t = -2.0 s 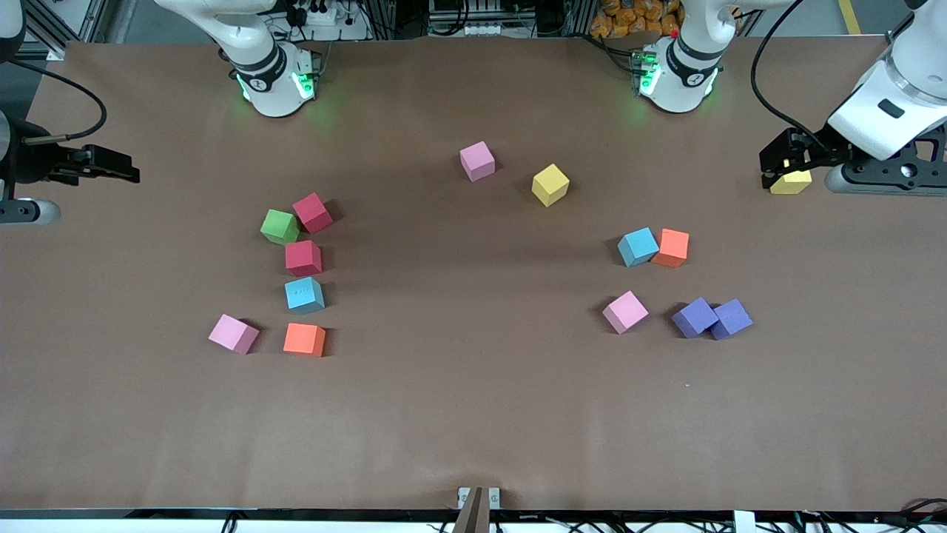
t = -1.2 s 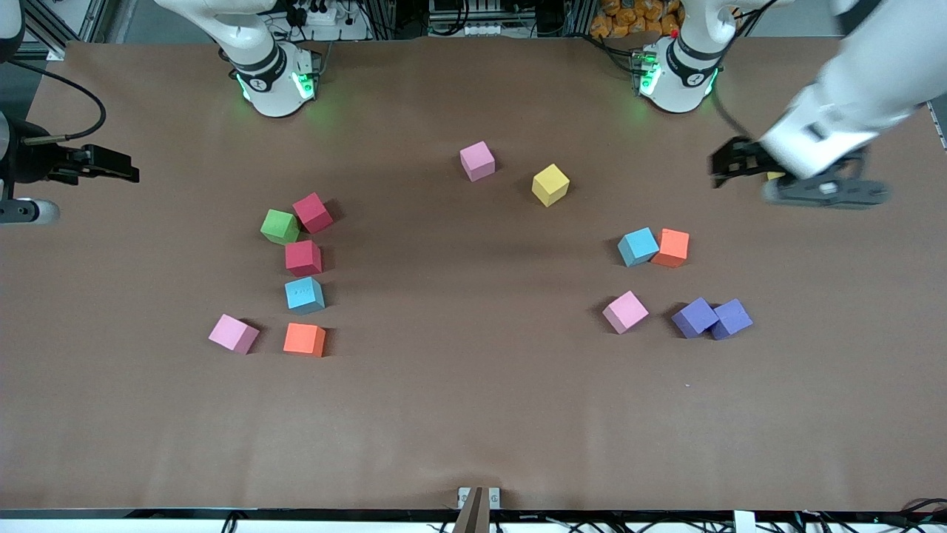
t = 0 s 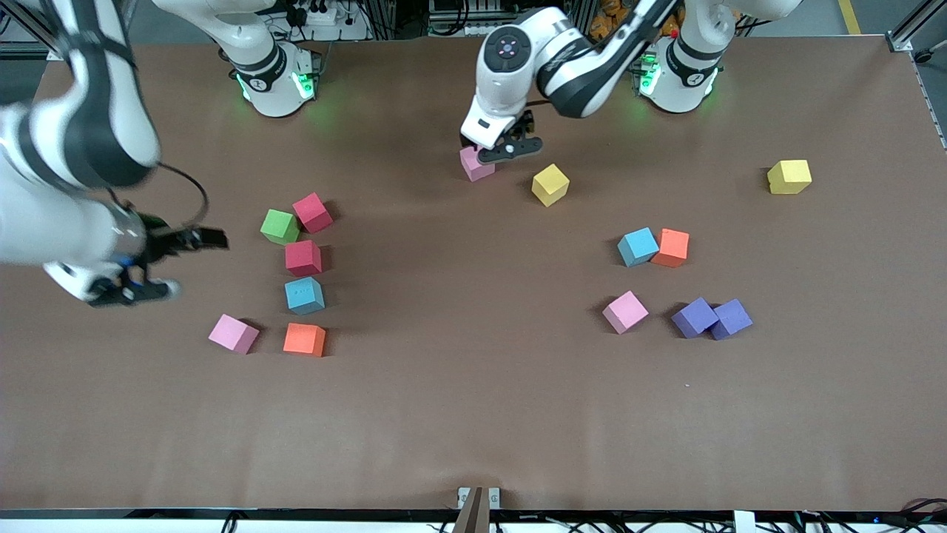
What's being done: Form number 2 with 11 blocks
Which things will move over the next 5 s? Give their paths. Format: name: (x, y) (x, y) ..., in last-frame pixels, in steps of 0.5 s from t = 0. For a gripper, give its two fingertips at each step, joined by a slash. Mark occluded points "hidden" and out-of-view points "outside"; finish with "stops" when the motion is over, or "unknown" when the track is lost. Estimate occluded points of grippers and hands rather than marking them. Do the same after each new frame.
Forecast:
robot's left gripper: (476, 147)/(514, 139) (461, 149)/(496, 137) (460, 154)/(494, 142) (460, 158)/(493, 146) (463, 162)/(495, 149) (468, 164)/(494, 154) (467, 158)/(488, 153) (465, 148)/(486, 146) (463, 147)/(485, 145) (462, 147)/(484, 146) (456, 151)/(491, 149)
robot's right gripper: (177, 249)/(223, 242) (235, 292)/(275, 288) (284, 296)/(321, 289) (282, 303)/(318, 290) (278, 306)/(315, 291) (278, 306)/(314, 290) (278, 304)/(314, 288) (281, 304)/(317, 289) (279, 305)/(316, 290) (279, 299)/(316, 284) (285, 299)/(316, 287)

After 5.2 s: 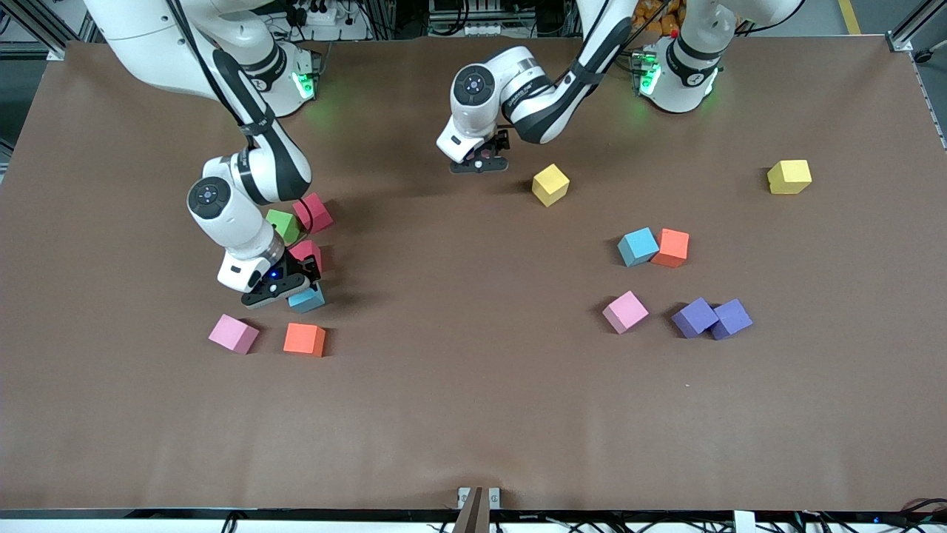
light blue cube: (305, 295) (342, 277) (378, 259) (415, 241) (425, 212) (432, 182) (440, 157) (445, 150) stops
robot's left gripper: (458, 153)/(493, 150) (477, 164)/(515, 162) (525, 202)/(563, 194) (550, 200)/(585, 186) (553, 198)/(585, 181) (540, 188)/(570, 171) (539, 188)/(569, 171) (537, 190)/(567, 173) (539, 187)/(560, 175) (536, 183)/(554, 174) (523, 164)/(543, 158)
robot's right gripper: (290, 298)/(313, 289) (303, 300)/(324, 290) (363, 279)/(381, 265) (414, 247)/(421, 228) (414, 226)/(413, 207) (429, 185)/(429, 167) (439, 165)/(439, 147) (445, 154)/(446, 137) stops

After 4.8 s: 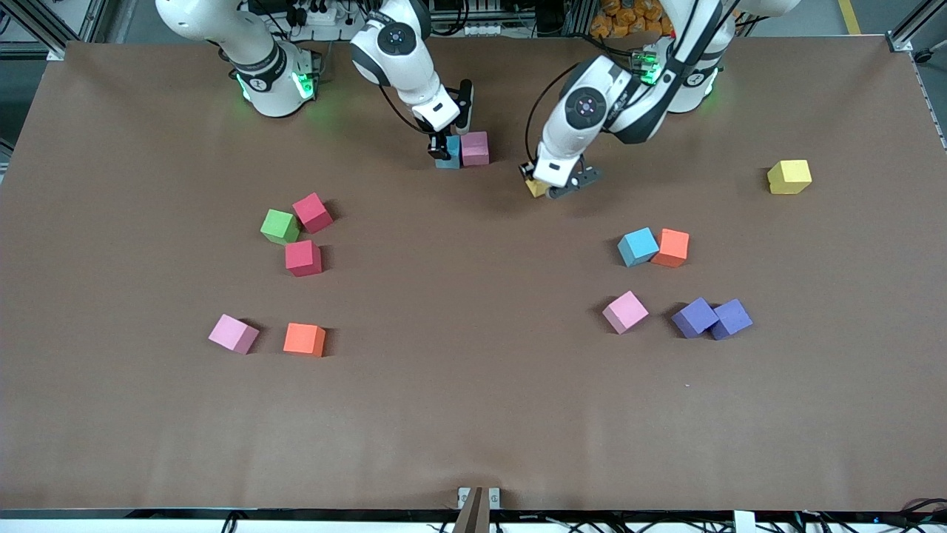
yellow cube: (542, 178) (545, 171) (547, 165) (547, 160) (547, 154) (534, 153) (519, 153) (514, 151) (512, 145) stops
robot's left gripper: (530, 177)/(548, 168) (530, 157)/(551, 154) (540, 154)/(561, 158) (542, 145)/(562, 152) (540, 143)/(559, 153) (535, 141)/(549, 154) (514, 142)/(526, 157) (513, 140)/(520, 157) (512, 135)/(516, 152) stops
robot's right gripper: (447, 158)/(449, 141) (448, 158)/(451, 141) (446, 165)/(450, 135) (448, 164)/(454, 134) (416, 177)/(429, 143) (328, 242)/(357, 213) (275, 260)/(308, 236) (266, 262)/(303, 253) (280, 266)/(317, 260) stops

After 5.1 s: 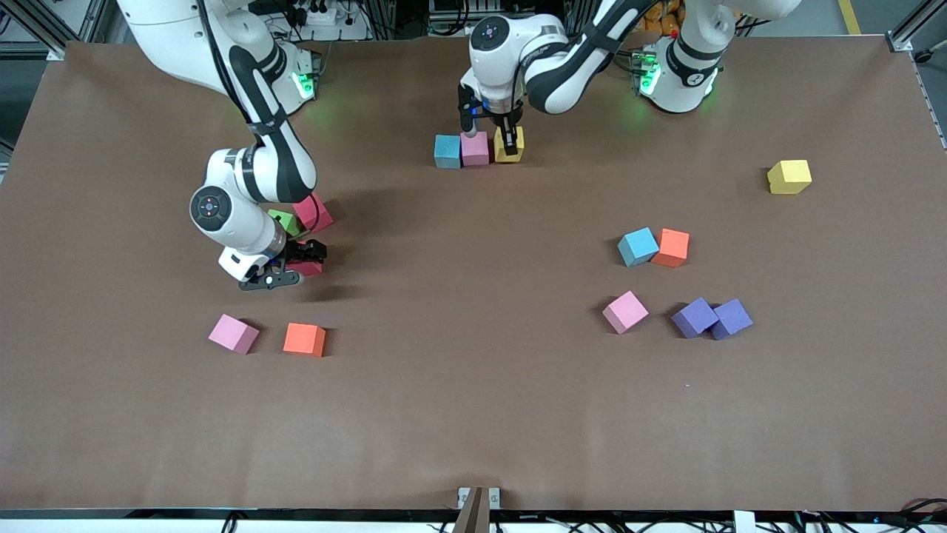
red cube: (303, 258) (304, 258) (326, 258) (365, 256) (393, 251) (408, 250) (410, 252) (410, 252) (420, 246) (448, 229) (475, 213)
robot's left gripper: (509, 134)/(512, 152) (505, 132)/(507, 150) (505, 131)/(507, 150) (503, 133)/(505, 151) (504, 134)/(506, 152) (503, 135)/(505, 154) (502, 132)/(505, 157) (500, 129)/(504, 160) (505, 125)/(510, 157) (526, 150)/(541, 182) (591, 200)/(621, 227)
robot's right gripper: (284, 265)/(320, 260) (293, 265)/(315, 262) (308, 270)/(330, 266) (356, 261)/(379, 258) (382, 255)/(404, 254) (397, 252)/(419, 252) (399, 253)/(420, 254) (399, 253)/(420, 254) (399, 254)/(420, 254) (408, 247)/(430, 248) (462, 218)/(484, 217)

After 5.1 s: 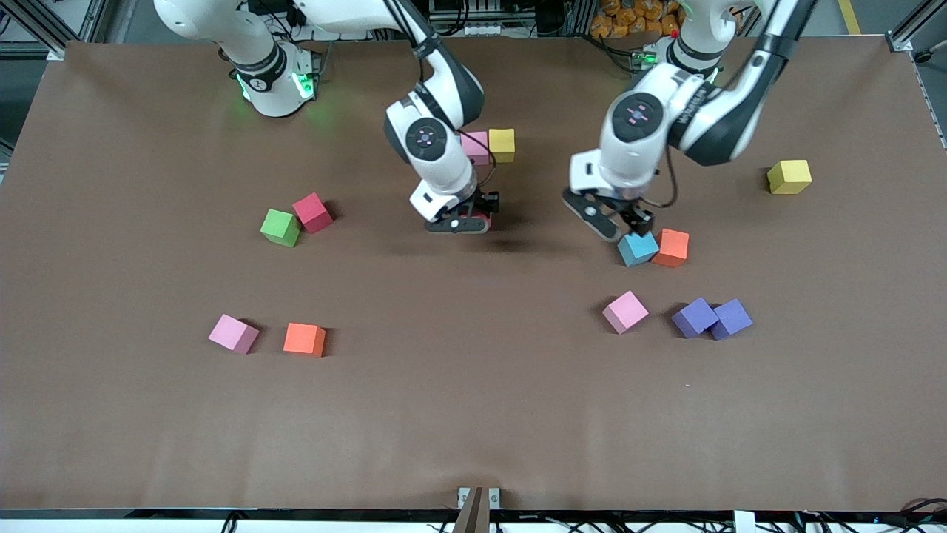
red cube: (479, 210) (493, 196) (502, 185) (505, 178) hidden hidden hidden hidden hidden hidden (499, 172)
robot's left gripper: (599, 204)/(631, 231) (628, 225)/(663, 250) (628, 228)/(654, 259) (630, 229)/(653, 261) (627, 226)/(650, 257) (630, 226)/(651, 258) (627, 228)/(648, 259) (630, 231)/(650, 261) (634, 239)/(647, 258) (654, 248)/(667, 268) (640, 249)/(656, 268)
robot's right gripper: (466, 215)/(488, 214) (483, 200)/(505, 198) (485, 187)/(507, 187) (490, 180)/(511, 180) (491, 176)/(512, 175) (491, 176)/(512, 176) (489, 176)/(514, 176) (483, 177)/(519, 176) (483, 177)/(519, 179) (468, 205)/(504, 206) (391, 280)/(430, 276)

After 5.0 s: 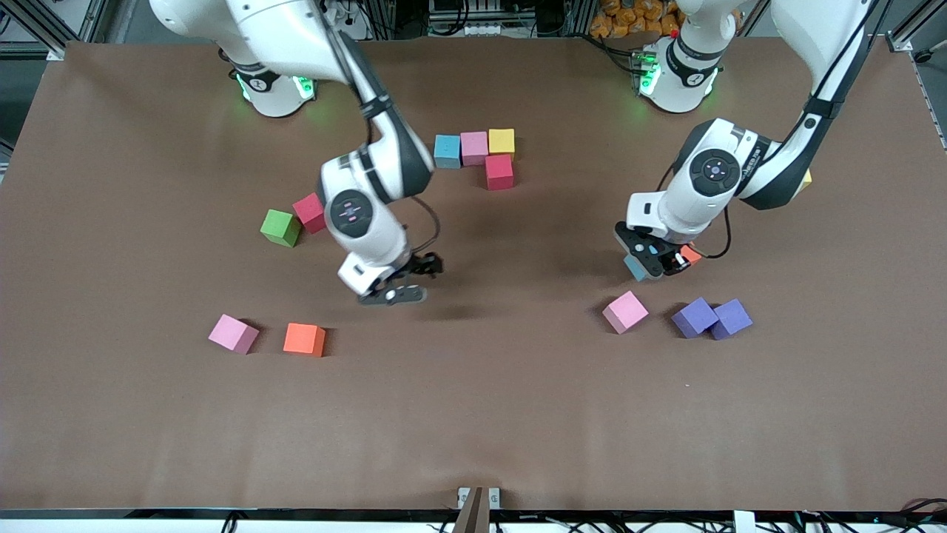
light blue cube: (644, 261) (603, 249) (547, 221) (525, 203) (514, 198) (510, 200) (506, 201) hidden hidden hidden hidden
orange cube: (305, 341) (305, 341) (305, 341) (305, 341) (305, 341) (305, 341) (305, 340) (317, 338) (349, 324) (374, 301) (400, 278)
robot's left gripper: (641, 249)/(657, 268) (598, 236)/(617, 251) (535, 211)/(557, 218) (511, 196)/(534, 195) (496, 188)/(517, 185) stops
robot's right gripper: (394, 278)/(433, 274) (325, 312)/(366, 302) (276, 331)/(318, 325) (280, 341)/(320, 339) (279, 343)/(318, 343) (283, 341)/(321, 343) (292, 343)/(317, 344) (305, 340)/(328, 341) (339, 325)/(363, 324) (380, 301)/(404, 298) (401, 277)/(425, 272)

